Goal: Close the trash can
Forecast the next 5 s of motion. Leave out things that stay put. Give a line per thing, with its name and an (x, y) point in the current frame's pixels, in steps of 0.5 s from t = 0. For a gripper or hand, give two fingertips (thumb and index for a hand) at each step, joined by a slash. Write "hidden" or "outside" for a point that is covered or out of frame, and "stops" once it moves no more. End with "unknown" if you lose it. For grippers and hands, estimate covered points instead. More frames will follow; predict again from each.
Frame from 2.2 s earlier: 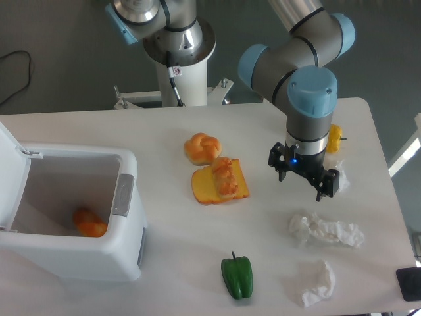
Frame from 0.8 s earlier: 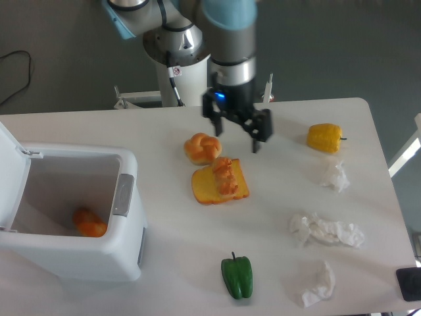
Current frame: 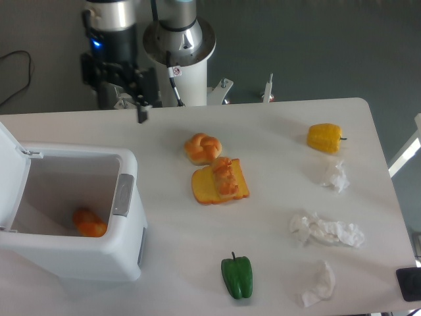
white trash can lid: (1, 170) (1, 170) (1, 170) (1, 170) (1, 170) (4, 168) (24, 175) (42, 184) (21, 176) (1, 169) (1, 170)
gripper: (142, 121)/(106, 108) (83, 108)/(41, 93) (31, 115)/outside (18, 115)/outside (19, 118)/outside (45, 118)/outside (100, 138)/(39, 137) (158, 168)/(102, 173) (179, 183)/(127, 190) (178, 175)/(126, 182) (204, 166)/(152, 175)

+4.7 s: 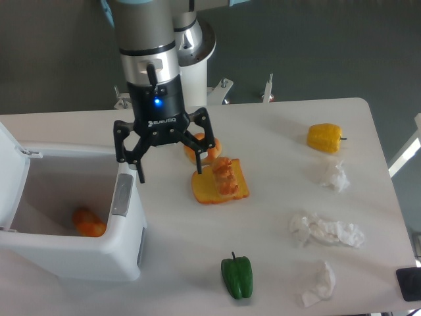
gripper: (201, 170)/(150, 179) (204, 166)/(152, 174) (203, 167)/(151, 175) (203, 166)/(151, 174) (203, 166)/(151, 174) (203, 165)/(151, 174) (196, 149)/(141, 157) (163, 130)/(107, 134) (110, 125)/(54, 123) (56, 114)/(3, 106) (44, 117)/outside

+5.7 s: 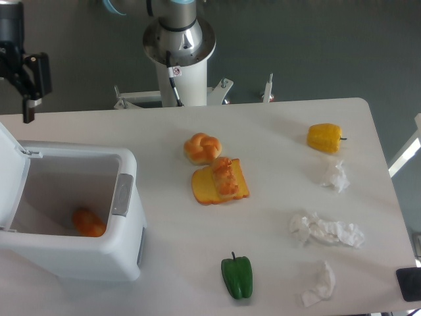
white trash can lid: (1, 170) (9, 169) (38, 182) (53, 190) (54, 191) (55, 192) (55, 192) (55, 192) (52, 190) (40, 179) (23, 168)
hand on the right: outside outside outside outside outside outside outside outside (82, 267)/(117, 227) (49, 261)/(86, 215) (26, 250)/(46, 206)
gripper: (21, 120)/outside (77, 127)/(15, 122) (122, 162)/(64, 164) (156, 182)/(103, 186) (160, 187)/(109, 192) (161, 188)/(110, 193) (214, 165)/(162, 177) (324, 154)/(281, 174) (340, 186)/(300, 197) (332, 206)/(293, 213) (328, 207)/(289, 214)

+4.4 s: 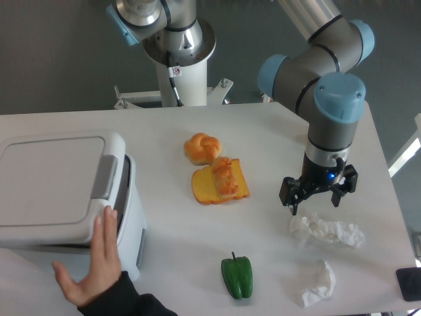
white trash can lid: (44, 181) (25, 170) (20, 166) hidden hidden hidden (0, 165) (33, 185) (53, 198) (56, 201) (58, 179)
white trash can: (70, 209) (70, 211) (67, 221) (67, 245) (72, 271) (64, 270) (72, 229) (70, 222) (68, 218) (68, 219) (70, 199)
orange baguette: hidden (90, 225) (92, 235) (95, 253) (96, 271) (76, 269) (79, 262) (181, 284) (239, 280) (242, 244) (243, 212)
green bell pepper: (237, 276) (237, 276) (237, 276) (237, 276) (237, 276) (237, 276) (237, 276) (237, 276) (237, 271) (238, 258) (240, 238)
hand on the right: (57, 264)/(98, 218) (22, 250)/(43, 203) (49, 276)/(66, 243) (80, 298)/(94, 279) (99, 275)/(113, 266) (71, 271)/(80, 260) (107, 298)/(126, 291) outside outside (222, 272)/(247, 267) (221, 238)/(246, 230)
hand on the left: outside (4, 279)/(0, 247) (1, 238)/(0, 211) outside outside outside outside outside (33, 263)/(11, 217) (25, 263)/(11, 218) (30, 238)/(15, 210)

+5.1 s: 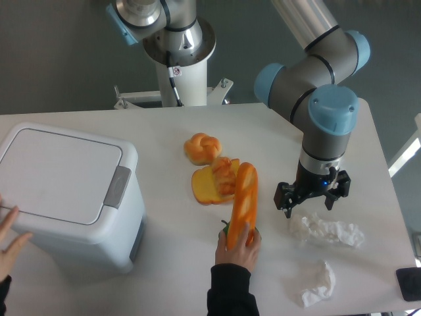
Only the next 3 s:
orange baguette: (243, 209) (272, 220) (268, 215) (264, 209) (245, 196) (253, 200) (255, 201)
green bell pepper: (240, 236) (251, 236) (251, 236) (251, 236) (253, 236) (257, 238) (258, 238)
long crumpled white tissue: (326, 230) (326, 230) (326, 221) (326, 211) stops
small curved white tissue: (320, 285) (324, 281) (327, 259) (331, 237) (332, 230) stops
hand on the right: (221, 234)/(246, 225) (278, 269)/(295, 257) (265, 246)/(284, 239) (252, 224)/(273, 221) (217, 218)/(240, 212) (232, 228)/(255, 216) (236, 230)/(260, 217)
gripper: (327, 207)/(288, 214) (327, 207)/(289, 214) (327, 207)/(289, 214) (327, 207)/(288, 214) (327, 207)/(288, 214) (329, 206)/(290, 212) (351, 190)/(309, 191)

